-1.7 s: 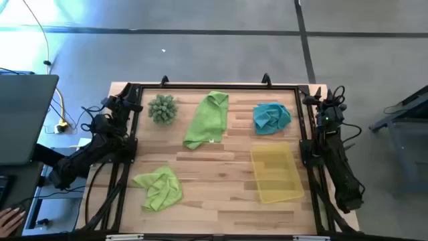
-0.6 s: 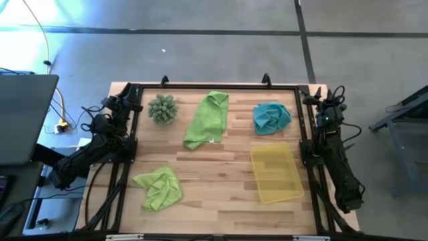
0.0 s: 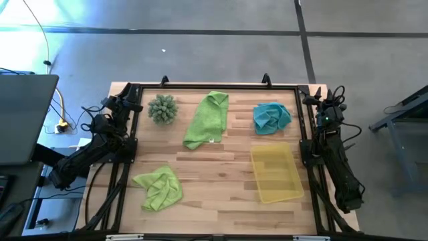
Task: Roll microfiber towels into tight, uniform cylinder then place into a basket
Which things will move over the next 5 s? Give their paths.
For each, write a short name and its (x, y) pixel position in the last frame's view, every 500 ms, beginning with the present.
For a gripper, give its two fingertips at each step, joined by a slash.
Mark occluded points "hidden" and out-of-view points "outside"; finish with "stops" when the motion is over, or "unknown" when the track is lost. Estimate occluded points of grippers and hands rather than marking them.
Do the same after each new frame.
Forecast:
robot's left gripper: (131, 83)/(135, 84) (131, 83)/(135, 84) (131, 83)/(135, 84) (131, 83)/(135, 84) (131, 83)/(135, 84) (131, 83)/(135, 84) (134, 84)/(138, 87) (138, 79)/(142, 84) (178, 78)/(181, 84) (207, 99)/(209, 105) (213, 120)/(216, 125)
robot's right gripper: (320, 88)/(328, 90) (320, 88)/(328, 90) (320, 88)/(328, 90) (320, 88)/(328, 90) (320, 88)/(328, 90) (320, 88)/(328, 90) (320, 88)/(328, 90) (320, 88)/(328, 90) (320, 88)/(328, 90) (318, 88)/(326, 90) (315, 86)/(319, 89)

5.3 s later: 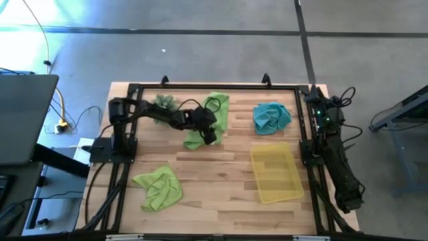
green microfiber towel: (208, 121) (214, 143) (216, 158) (216, 169) (216, 171) (216, 171) (216, 166) (217, 160) (217, 153) stops
robot's left gripper: (212, 125)/(215, 131) (216, 147)/(217, 153) (215, 168)/(216, 174) (224, 173)/(224, 178) (236, 171)/(237, 176) (232, 160)/(233, 167) (216, 164)/(217, 171) (219, 160)/(221, 166) (217, 146)/(218, 153) (219, 158)/(221, 164) (221, 174)/(221, 184)
robot's right gripper: (312, 85)/(316, 87) (311, 82)/(313, 82) (308, 83)/(310, 82) (310, 84)/(312, 81) (293, 78)/(297, 74) (265, 89)/(268, 83) (244, 125)/(244, 117) (239, 143)/(238, 135) (242, 132)/(243, 123) (242, 131)/(245, 124) (240, 144)/(241, 137)

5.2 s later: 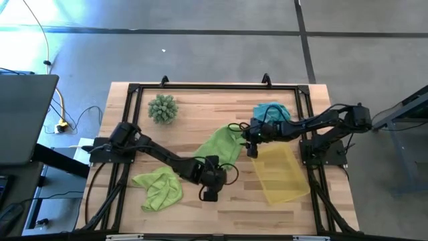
green microfiber towel: (216, 153) (214, 153) (215, 152) (214, 151) (213, 150) (213, 146) (213, 143) (214, 141) (215, 140) stops
robot's left gripper: (221, 175)/(221, 184) (220, 176)/(221, 182) (216, 173)/(216, 173) (210, 150)/(210, 150) (203, 127)/(203, 128) (197, 122)/(197, 122) (192, 122)/(192, 122) stops
robot's right gripper: (240, 144)/(241, 136) (239, 142)/(240, 134) (238, 143)/(239, 135) (236, 138)/(238, 131) (235, 138)/(238, 131) (234, 136)/(238, 129) (241, 123)/(246, 117) (231, 132)/(236, 126) (239, 124)/(244, 119) (233, 123)/(237, 118) (236, 119)/(241, 114)

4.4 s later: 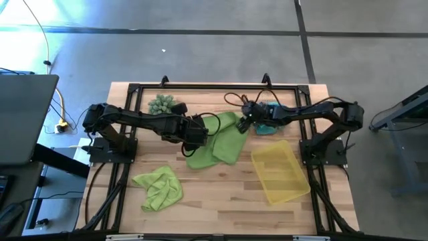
green microfiber towel: (216, 139) (217, 139) (217, 139) (218, 138) (218, 138) (218, 138) (218, 138) (218, 138) (218, 138) (217, 138) (215, 129)
robot's left gripper: (191, 122)/(191, 122) (191, 123)/(191, 123) (191, 123)/(191, 123) (191, 124)/(191, 124) (191, 124)/(191, 124) (190, 124)/(190, 124) (190, 124)/(190, 124) (190, 124)/(190, 124) (190, 124)/(190, 124) (190, 123)/(190, 123) (184, 114)/(184, 114)
robot's right gripper: (237, 121)/(242, 117) (233, 120)/(239, 116) (243, 108)/(248, 104) (230, 118)/(235, 114) (239, 111)/(245, 107) (242, 108)/(247, 103) (242, 115)/(248, 110) (239, 117)/(244, 112) (243, 119)/(248, 114) (244, 118)/(245, 118) (249, 104)/(249, 104)

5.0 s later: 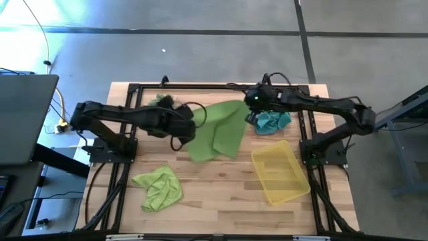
green microfiber towel: (215, 129) (213, 131) (210, 129) (205, 109) (210, 130) (212, 142) stops
robot's left gripper: (184, 114)/(184, 114) (177, 111)/(177, 111) (176, 122)/(176, 122) (170, 106)/(170, 106) (192, 152)/(192, 152) (190, 160)/(190, 160) (180, 147)/(180, 147) (179, 140)/(179, 140) stops
robot's right gripper: (249, 104)/(249, 104) (248, 101)/(248, 101) (244, 101)/(244, 101) (240, 86)/(240, 86) (248, 135)/(248, 135) (248, 135)/(248, 135) (244, 123)/(244, 123) (241, 119)/(241, 119) stops

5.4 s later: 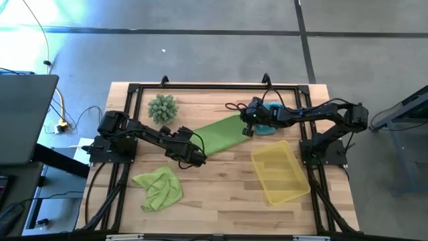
robot's left gripper: (178, 136)/(178, 136) (178, 136)/(178, 136) (176, 136)/(178, 137) (175, 140)/(180, 144) (176, 151)/(180, 155) (193, 168)/(196, 171) (197, 156)/(199, 160) (203, 155)/(204, 159) (199, 149)/(200, 152) (196, 155)/(198, 158) (209, 166)/(210, 170)
robot's right gripper: (241, 115)/(241, 115) (242, 115)/(243, 111) (239, 120)/(241, 115) (241, 126)/(244, 122) (241, 132)/(244, 128) (242, 132)/(245, 128) (242, 130)/(245, 125) (234, 119)/(236, 114) (241, 125)/(244, 121) (238, 127)/(241, 123) (230, 119)/(233, 115)

